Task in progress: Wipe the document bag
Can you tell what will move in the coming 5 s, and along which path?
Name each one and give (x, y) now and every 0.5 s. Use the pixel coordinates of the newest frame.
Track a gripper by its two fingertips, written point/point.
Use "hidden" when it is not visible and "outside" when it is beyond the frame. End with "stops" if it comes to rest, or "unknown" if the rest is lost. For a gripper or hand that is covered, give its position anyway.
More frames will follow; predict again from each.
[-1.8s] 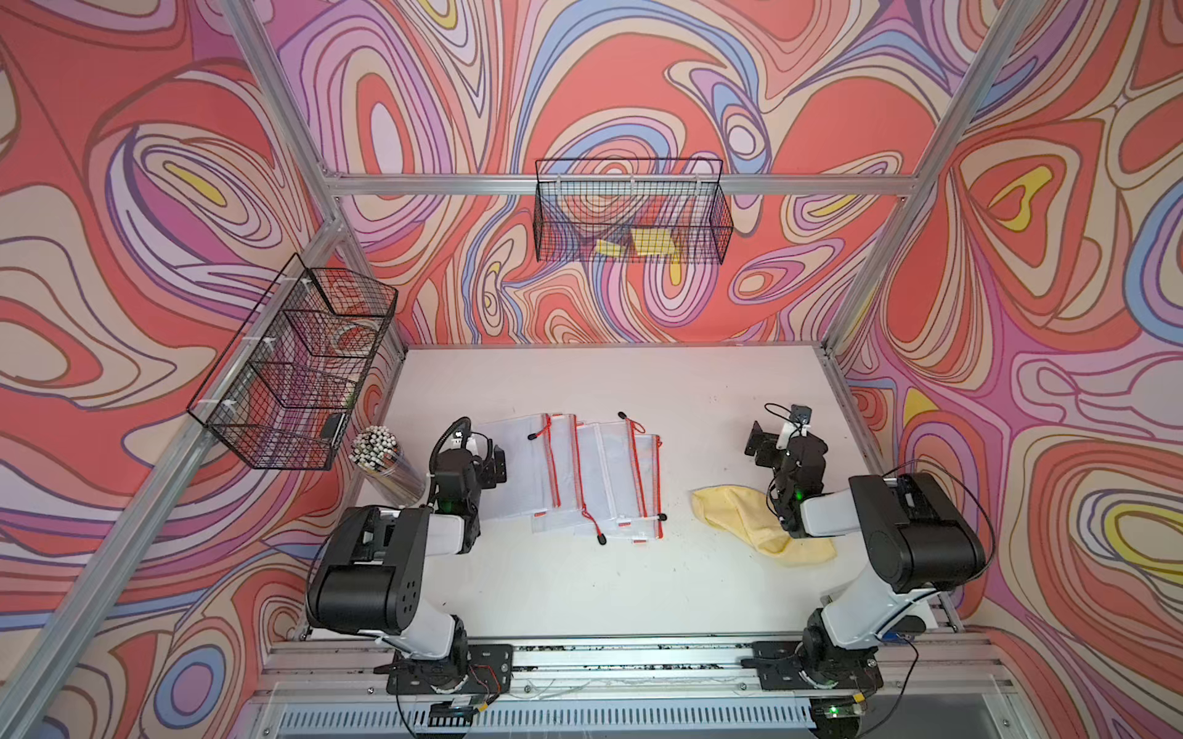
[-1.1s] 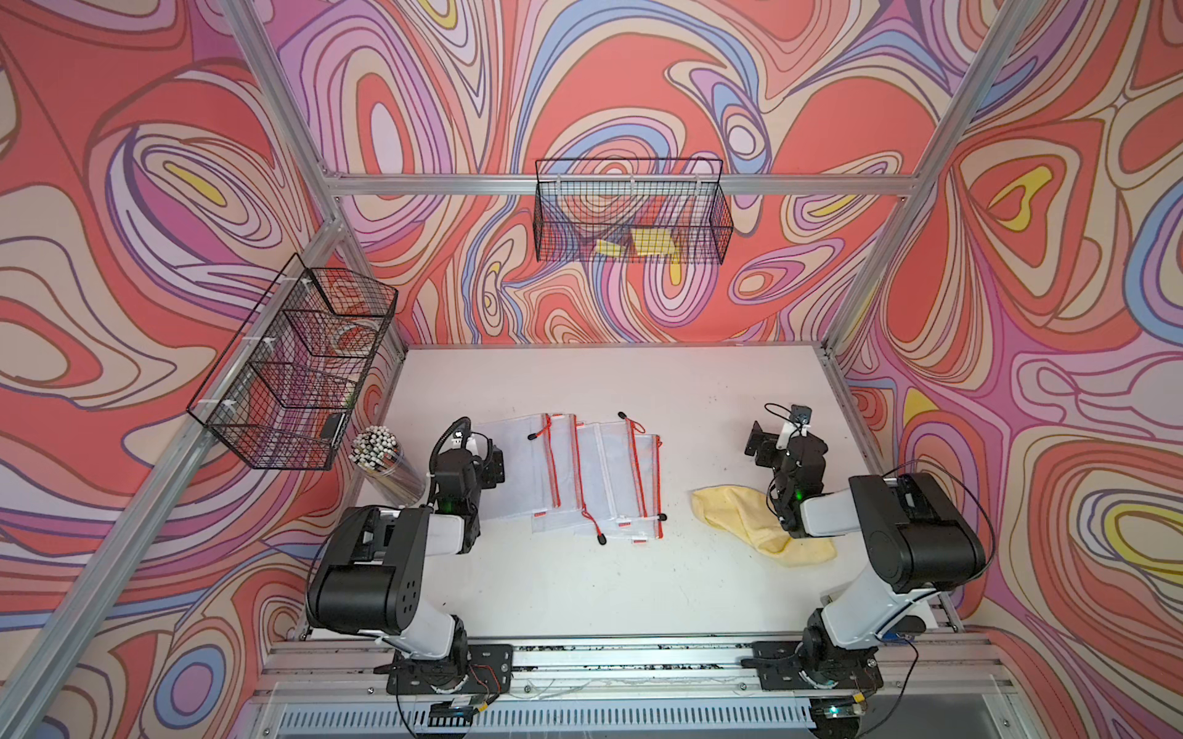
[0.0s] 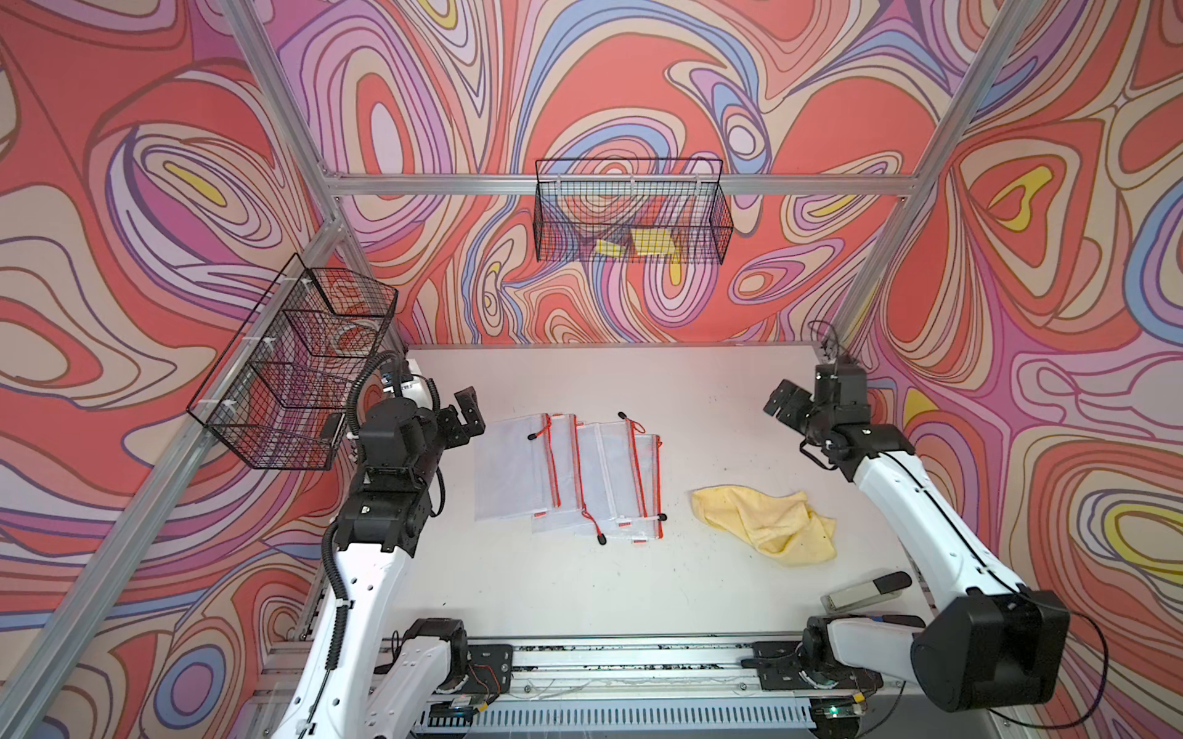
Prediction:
yellow cloth: (763, 521) (763, 521) (763, 521) (760, 517) (741, 499) (721, 443) stops
clear document bag with red zipper: (516, 466) (516, 466) (516, 466) (516, 466) (516, 466) (516, 466) (516, 466) (516, 466) (516, 466) (537, 464) (567, 463)
robot's left gripper: (419, 403)/(471, 389) (438, 413)/(485, 397) (445, 422)/(490, 405) (449, 424)/(493, 408) (462, 431)/(502, 416) (505, 451)/(541, 443) (533, 448)/(560, 442) (538, 438)/(558, 433) (540, 448)/(554, 445) (549, 447)/(550, 447) (631, 385)/(632, 385)
robot's right gripper: (774, 393)/(815, 416) (753, 474)/(794, 504) (761, 519)/(799, 554) (760, 516)/(779, 536) (758, 506)/(759, 506) (747, 439)/(748, 440) (741, 438)/(741, 438) (735, 438)/(735, 438) (728, 441)/(729, 441) (725, 442)/(726, 442) (736, 438)/(737, 439)

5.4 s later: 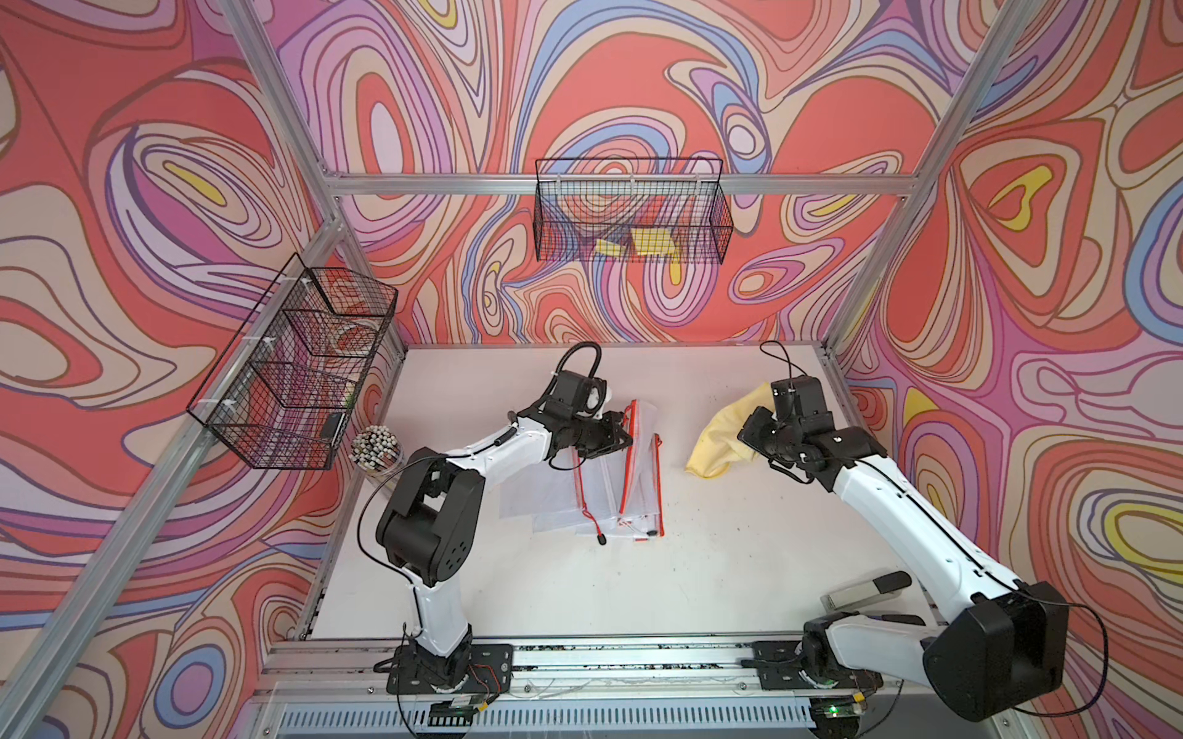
yellow cloth: (730, 430) (699, 443) (667, 456) (636, 469) (631, 449) (618, 440) (614, 459) (642, 423) (656, 458) (650, 495) (638, 519)
clear document bag with red zipper: (604, 462) (617, 473) (629, 484) (641, 495) stops
clear document bag with red zipper: (604, 473) (611, 472) (617, 472) (623, 471) stops
clear document bag with red zipper: (621, 488) (627, 488) (633, 488) (640, 488) stops
robot's left gripper: (633, 441)/(633, 441) (594, 478)/(595, 478) (589, 480)/(589, 480) (586, 481)/(599, 479) (594, 477)/(616, 474) (582, 473)/(603, 469) (581, 478)/(601, 474) (578, 505)/(597, 502) (580, 525)/(598, 522) (580, 534)/(598, 532) (594, 529)/(607, 529)
robot's right gripper: (749, 430)/(750, 431) (684, 433)/(685, 433) (628, 454)/(629, 454) (654, 467)/(655, 467) (657, 432)/(657, 432) (631, 459)/(632, 459) (628, 462)/(628, 463) (656, 402)/(657, 402) (683, 446)/(684, 446) (661, 492)/(662, 492) (644, 505)/(645, 505)

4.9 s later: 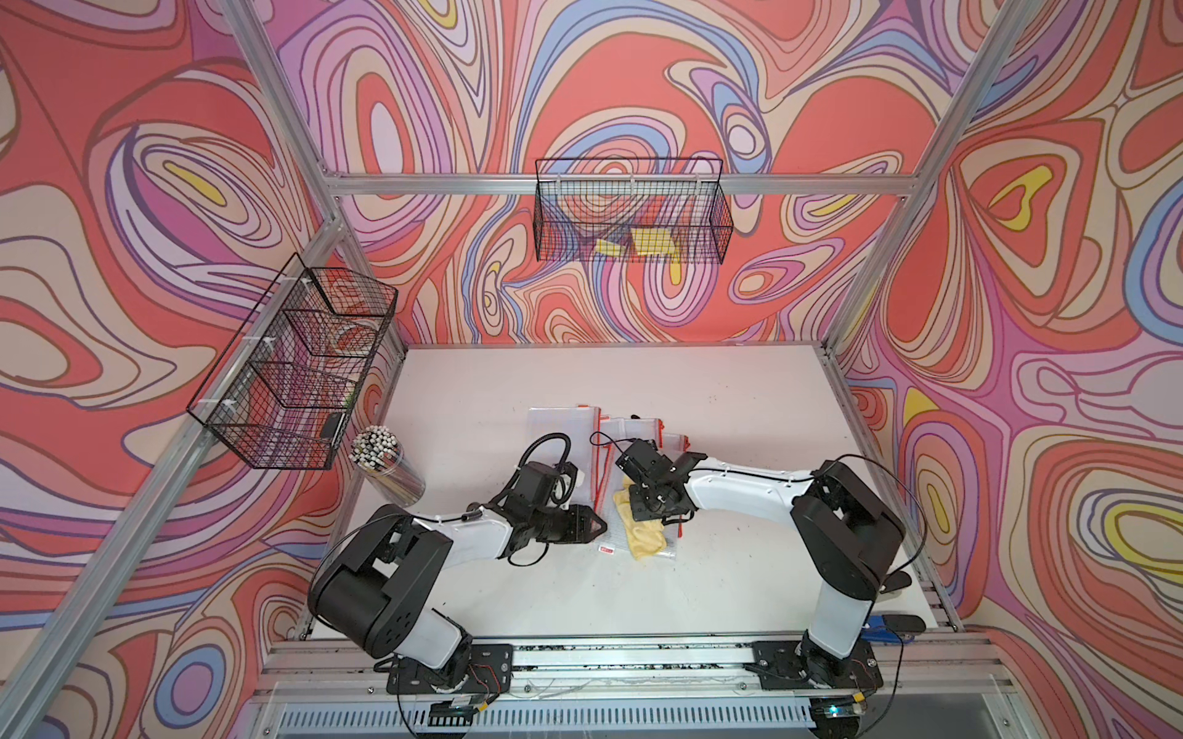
yellow cloth: (641, 521) (627, 511) (612, 501) (601, 491) (600, 479) (630, 454) (604, 466) (646, 470) (616, 500) (662, 497) (604, 519)
clear document bag with red zipper: (564, 458) (556, 458) (548, 458) (534, 462) (519, 467) stops
robot's right gripper: (647, 506)/(648, 506) (632, 501)/(632, 501) (605, 503)/(605, 503) (644, 477)/(645, 477) (599, 480)/(600, 481) (649, 452)/(649, 453) (609, 467)/(609, 467) (677, 462)/(678, 462) (618, 512)/(619, 512) (685, 498)/(685, 498) (608, 527)/(609, 527)

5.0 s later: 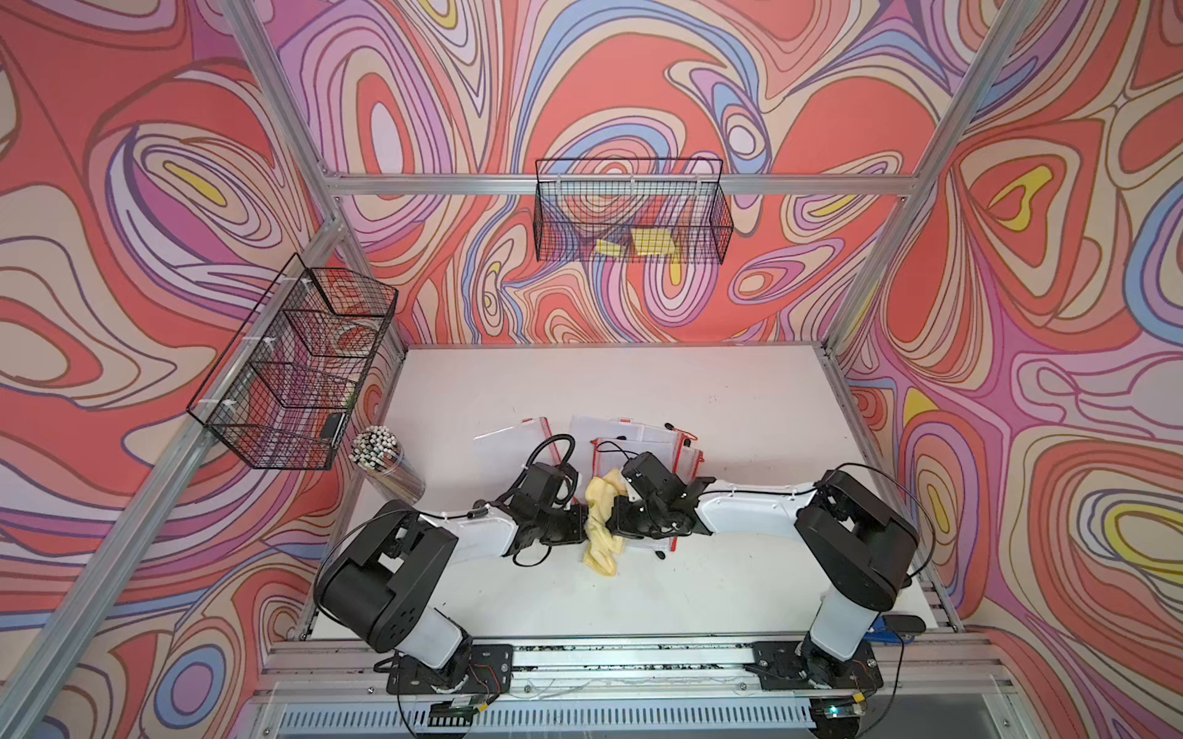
yellow cloth: (604, 519) (667, 519) (618, 496) (675, 484) (677, 484) (686, 484) (708, 467) (682, 452) (633, 451) (635, 464) (636, 469)
clear document bag with red zipper: (632, 493) (630, 493) (628, 494) (600, 483) (535, 437) (593, 451) (624, 487) (615, 487) (599, 490) stops
robot's left gripper: (593, 529)/(594, 529) (592, 530)/(593, 530) (591, 530)/(592, 530) (575, 515)/(576, 515) (526, 434)/(528, 434) (539, 455)/(541, 456) (609, 504)/(622, 514) (565, 496)/(603, 500) (534, 547)/(567, 532) (545, 540)/(570, 523) (558, 523)/(574, 508)
robot's right gripper: (608, 527)/(609, 527) (680, 520)/(681, 520) (617, 500)/(618, 500) (697, 478)/(698, 478) (692, 482)/(692, 482) (701, 480)/(701, 480) (727, 468)/(727, 469) (686, 437)/(687, 438) (645, 452)/(646, 452) (647, 468)/(648, 468) (645, 468)/(646, 468)

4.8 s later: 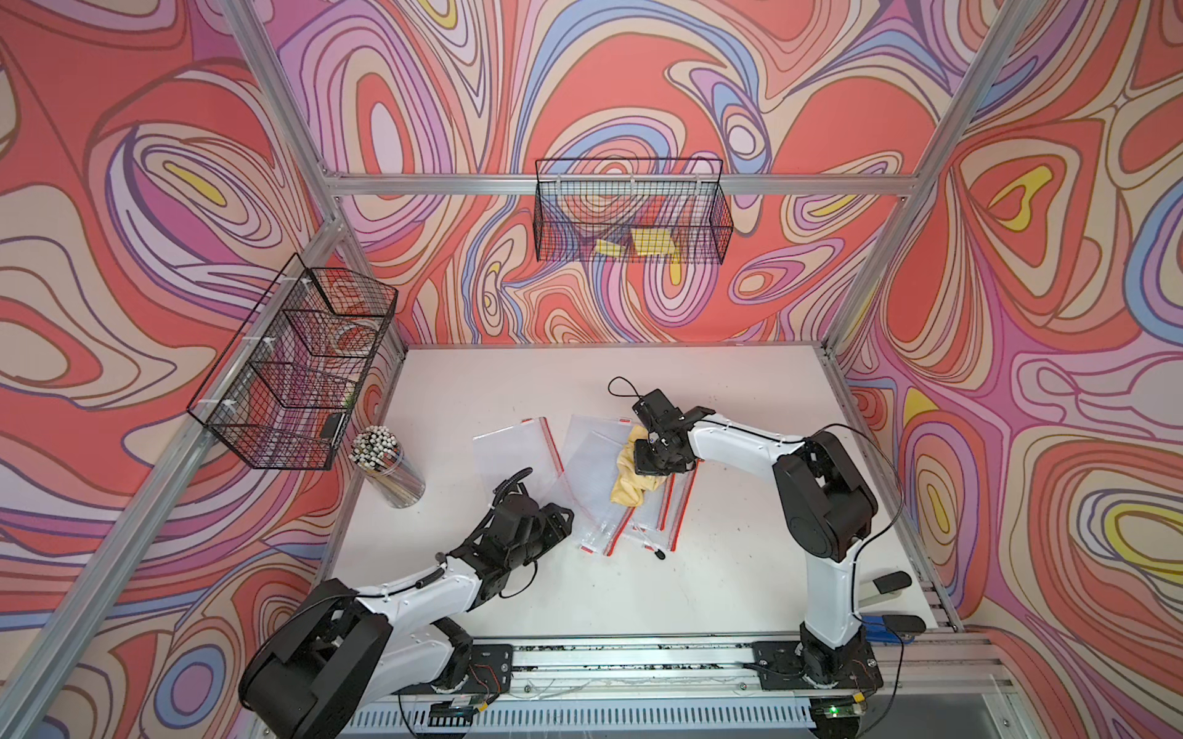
yellow cloth: (636, 469) (622, 473) (571, 487) (588, 475) (566, 491) (591, 479) (581, 507) (616, 500) (595, 514) (594, 521) (657, 483)
clear document bag with red zipper: (597, 495) (594, 497) (588, 507) (589, 509) stops
robot's left gripper: (551, 530)/(571, 514) (562, 525)/(565, 523) (558, 533)/(558, 532) stops
robot's right gripper: (646, 468)/(646, 468) (642, 471)/(643, 471) (562, 491)/(562, 491) (588, 483)/(589, 483) (594, 474)/(595, 473) (595, 488)/(595, 487) (609, 491)/(610, 491) (613, 515)/(613, 515) (630, 496)/(630, 496) (600, 529)/(601, 529) (679, 478)/(680, 478)

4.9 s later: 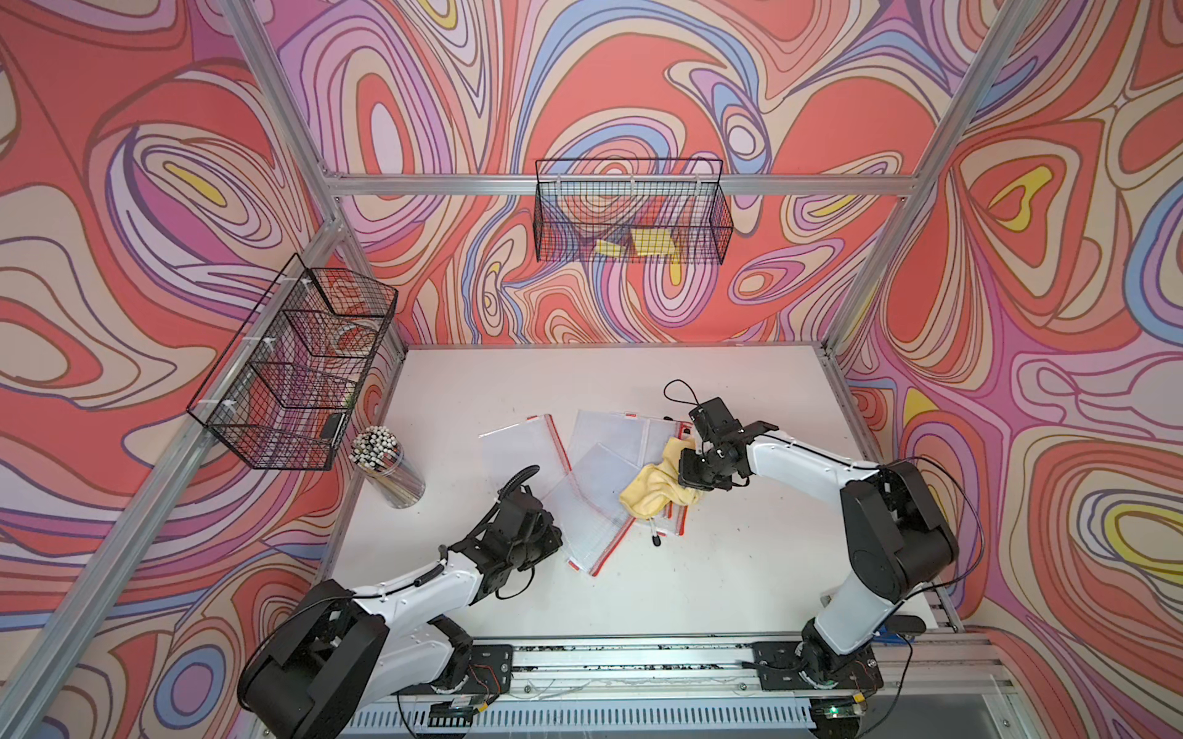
yellow cloth: (660, 482) (638, 487) (617, 500) (603, 513) (600, 517) (599, 519) (607, 510) (675, 452) (749, 406) (803, 410) (826, 416)
clear document bag with red zipper: (584, 515) (584, 515) (584, 515) (584, 515) (584, 515) (584, 515) (585, 513) (597, 480) (613, 448) (717, 420) (773, 443)
robot's left gripper: (558, 532)/(559, 532) (558, 535)/(558, 535) (559, 535)/(560, 534) (563, 532)/(563, 532) (563, 532)/(563, 532) (563, 532)/(564, 532) (563, 532)/(564, 532) (562, 532)/(563, 532) (626, 435)/(627, 435) (758, 394)/(758, 394) (750, 442)/(752, 442)
robot's right gripper: (683, 482)/(684, 482) (661, 458)/(662, 457) (613, 509)/(626, 505) (586, 513)/(620, 504) (584, 521)/(614, 513) (593, 525)/(605, 522) (605, 513)/(606, 513) (670, 464)/(671, 463) (757, 415)/(758, 415) (817, 430)/(818, 430) (832, 440)/(833, 441)

